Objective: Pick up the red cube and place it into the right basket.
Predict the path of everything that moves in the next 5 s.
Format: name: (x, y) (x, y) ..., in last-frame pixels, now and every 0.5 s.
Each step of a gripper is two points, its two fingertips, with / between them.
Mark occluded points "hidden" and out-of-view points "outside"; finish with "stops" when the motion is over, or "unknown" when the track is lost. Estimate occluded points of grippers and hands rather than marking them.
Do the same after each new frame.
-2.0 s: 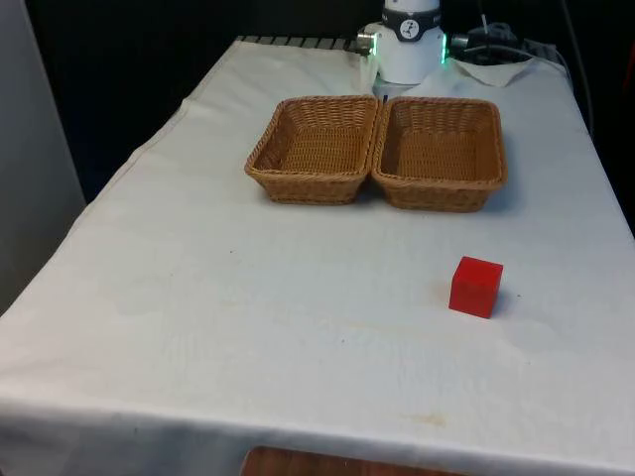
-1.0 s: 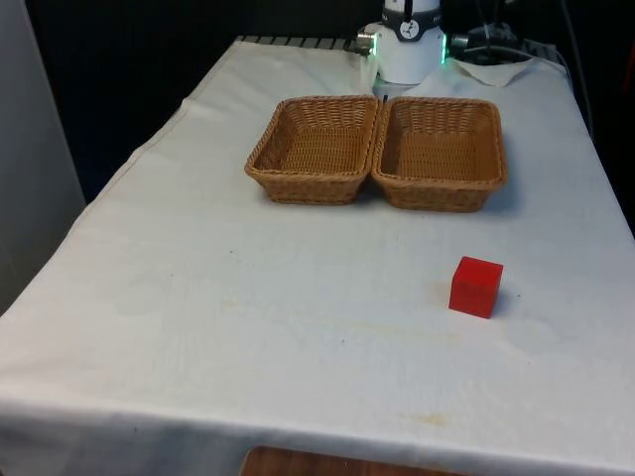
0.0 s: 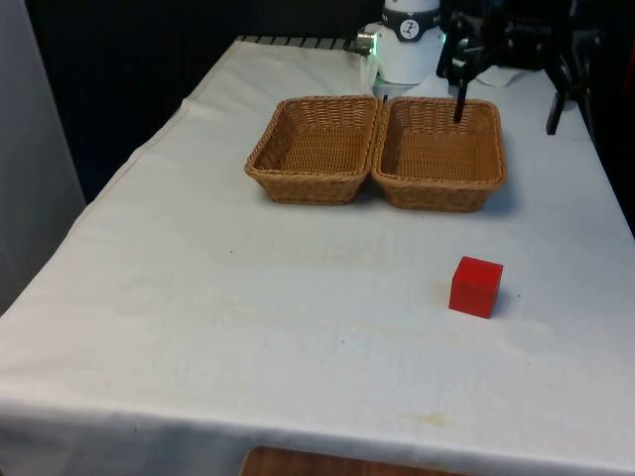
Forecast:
red cube: (476, 287) (476, 287) (476, 287) (476, 287) (476, 287) (476, 287) (473, 287) (472, 270) (477, 226) (476, 175) (465, 127)
black robot gripper: (456, 122)/(551, 134) (459, 171)/(548, 185) (457, 212)/(542, 227) (448, 243)/(532, 259) (441, 262)/(523, 278) (436, 281)/(510, 296) (438, 295)/(496, 307) (445, 282)/(493, 292) (450, 238)/(498, 248) (449, 187)/(498, 196) (437, 139)/(487, 147)

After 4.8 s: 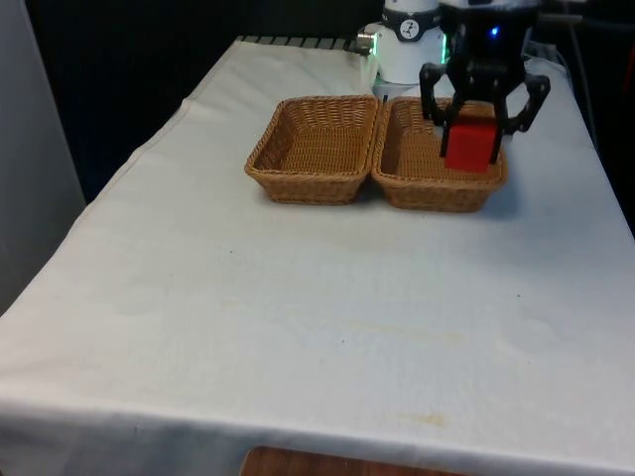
red cube: (470, 144) (456, 101) (421, 95) (385, 88) (348, 87) (323, 94) (316, 111) (316, 131) (313, 150) stops
black robot gripper: (443, 156)/(493, 164) (429, 115)/(478, 121) (395, 108)/(443, 114) (361, 102)/(407, 106) (325, 100)/(369, 104) (302, 107)/(343, 111) (296, 124)/(336, 127) (297, 142)/(334, 146) (292, 144)/(341, 151) (288, 138)/(345, 146) (296, 132)/(358, 139)

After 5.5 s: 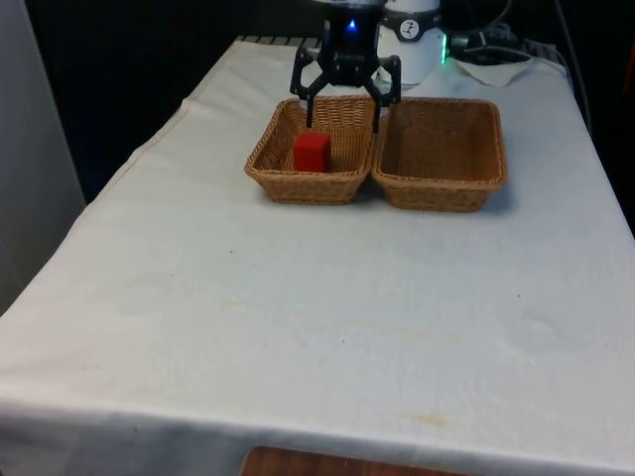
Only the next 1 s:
black robot gripper: (309, 127)/(375, 132) (323, 125)/(394, 129) (339, 126)/(412, 133)

